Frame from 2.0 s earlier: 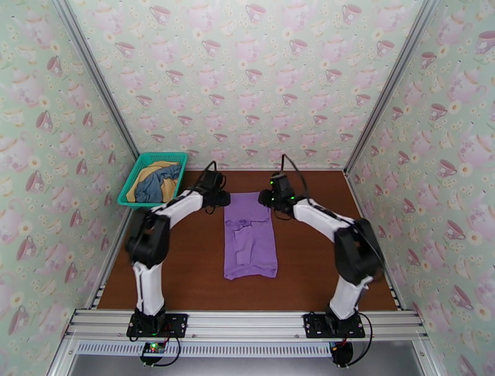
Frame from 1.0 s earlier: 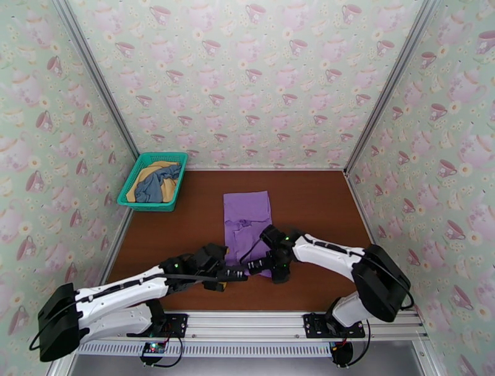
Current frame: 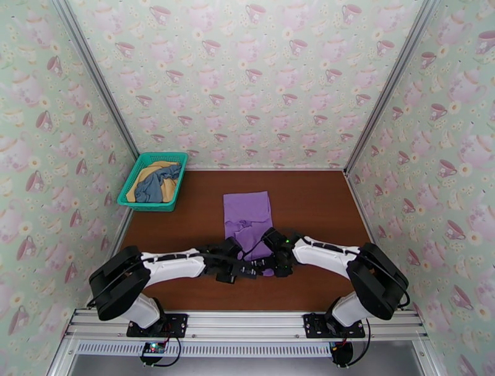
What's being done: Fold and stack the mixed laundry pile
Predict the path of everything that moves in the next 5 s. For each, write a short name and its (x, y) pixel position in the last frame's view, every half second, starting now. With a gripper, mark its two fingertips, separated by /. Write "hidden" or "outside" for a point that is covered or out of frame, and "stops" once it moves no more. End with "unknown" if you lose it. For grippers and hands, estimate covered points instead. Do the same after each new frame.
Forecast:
purple printed shirt: (249, 234) (249, 226) (249, 218) (248, 210) (248, 207) (248, 207) (248, 207) (249, 201) (250, 191) (251, 185) (251, 185)
left gripper: (231, 279)/(231, 275) (232, 252)/(232, 249) (232, 225)/(232, 222) (233, 203)/(233, 200) (225, 195)/(224, 189) (197, 185)/(193, 171) (176, 196)/(170, 182) (163, 195)/(159, 184) (160, 186)/(158, 176) (160, 182)/(159, 176) (161, 164)/(160, 161)
right gripper: (276, 272)/(275, 269) (271, 248)/(271, 245) (267, 223)/(267, 220) (263, 202)/(264, 199) (258, 206)/(259, 202) (246, 225)/(246, 220) (239, 229)/(239, 224) (238, 218)/(238, 214) (241, 207)/(241, 203) (248, 209)/(248, 205) (262, 222)/(262, 217)

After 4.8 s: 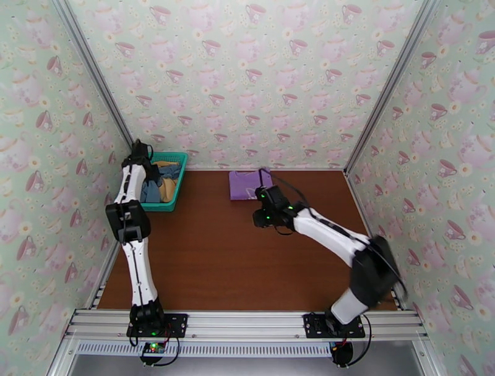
blue tank top: (155, 183) (158, 162) (228, 231) (210, 248) (207, 241) (208, 221) (211, 186) (222, 212) (240, 233) (247, 225) (249, 233)
left gripper: (158, 180)/(157, 177) (165, 140)/(164, 137) (208, 201)/(208, 198) (209, 232)/(209, 229) (202, 226)/(202, 223) (194, 205)/(194, 202) (189, 176)/(189, 173) (199, 201)/(199, 198) (224, 219)/(227, 217) (233, 216)/(235, 214) (232, 229)/(234, 226)
right gripper: (254, 221)/(254, 217) (273, 222)/(273, 218) (254, 248)/(257, 241) (245, 265)/(245, 257) (244, 241)/(243, 235) (246, 203)/(246, 200) (255, 169)/(255, 166) (262, 185)/(262, 182) (278, 205)/(278, 202) (285, 203)/(285, 200) (292, 209)/(292, 206)

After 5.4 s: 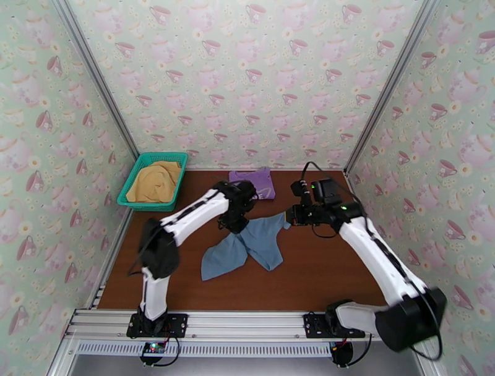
blue tank top: (245, 245) (245, 241) (247, 241) (247, 241) (247, 241) (247, 241) (248, 240) (247, 238) (251, 223) (247, 195) (241, 183)
left gripper: (238, 233)/(241, 231) (236, 222)/(240, 218) (220, 236)/(229, 230) (210, 271)/(219, 271) (212, 278)/(220, 280) (213, 275)/(216, 276) (209, 265)/(212, 266) (205, 259)/(208, 260) (193, 219)/(194, 217) (189, 175)/(189, 172) (196, 175)/(196, 172)
right gripper: (285, 217)/(285, 214) (285, 214)/(285, 210) (280, 221)/(280, 213) (275, 235)/(273, 227) (274, 240)/(274, 232) (276, 257)/(282, 244) (275, 277)/(275, 262) (272, 262)/(272, 257) (299, 217)/(300, 214) (316, 175)/(317, 172) (313, 174)/(313, 171)

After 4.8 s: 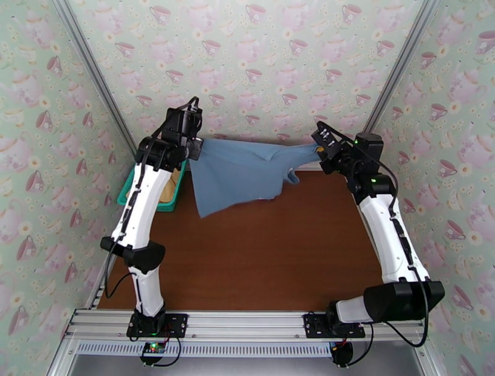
blue tank top: (241, 171) (241, 200) (242, 222) (243, 231) (242, 235) stops
left gripper: (196, 152)/(196, 149) (196, 211)/(196, 208) (196, 253)/(198, 250) (197, 267)/(199, 265) (199, 275)/(201, 273) (203, 277)/(207, 275) (203, 278)/(206, 276) (202, 279)/(205, 278) (199, 279)/(202, 278) (197, 279)/(200, 278) (197, 269)/(200, 268)
right gripper: (318, 152)/(319, 149) (305, 207)/(306, 204) (296, 246)/(297, 243) (295, 259)/(296, 253) (280, 270)/(280, 255) (254, 282)/(252, 260) (246, 284)/(246, 268) (245, 281)/(246, 273) (254, 279)/(254, 275) (254, 272)/(254, 269) (255, 262)/(255, 259)

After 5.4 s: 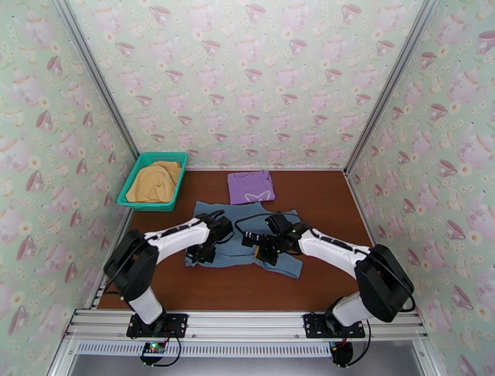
left gripper: (197, 258)/(200, 259) (194, 248)/(201, 253) (188, 242)/(201, 248) (191, 245)/(204, 247) (194, 248)/(208, 251) (195, 240)/(208, 242) (195, 232)/(209, 233) (194, 219)/(209, 220) (190, 203)/(210, 203) (190, 206)/(208, 206) (195, 205)/(204, 205)
right gripper: (256, 255)/(257, 251) (257, 253)/(258, 249) (258, 252)/(260, 249) (258, 252)/(259, 248) (258, 260)/(256, 255) (263, 251)/(261, 246) (267, 241)/(266, 236) (267, 224)/(266, 218) (264, 201)/(263, 196) (262, 206)/(260, 201) (259, 204)/(257, 199)

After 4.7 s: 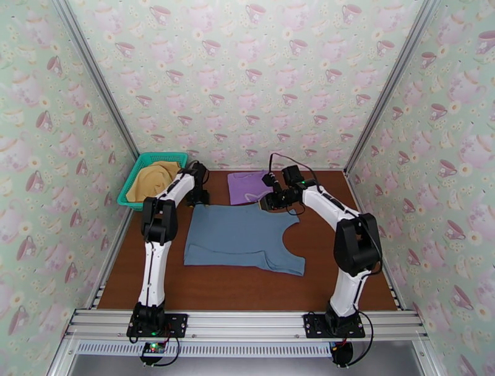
blue tank top: (241, 238) (241, 238) (241, 238) (241, 237) (240, 239) (242, 243) (242, 243) (242, 243) (243, 244) (245, 242) (260, 233)
left gripper: (190, 206)/(207, 206) (199, 205)/(202, 205) (199, 205)/(202, 205) (197, 207)/(200, 207) (193, 214)/(196, 213) (196, 228)/(199, 228) (197, 227)/(200, 227) (195, 235)/(198, 235) (189, 240)/(200, 239) (191, 237)/(199, 230) (200, 238)/(203, 226)
right gripper: (261, 207)/(259, 203) (258, 202)/(256, 196) (254, 207)/(253, 203) (255, 203)/(254, 200) (257, 209)/(256, 206) (258, 226)/(257, 223) (254, 222)/(253, 219) (254, 226)/(253, 223) (265, 233)/(264, 227) (274, 225)/(273, 221) (286, 210)/(285, 207)

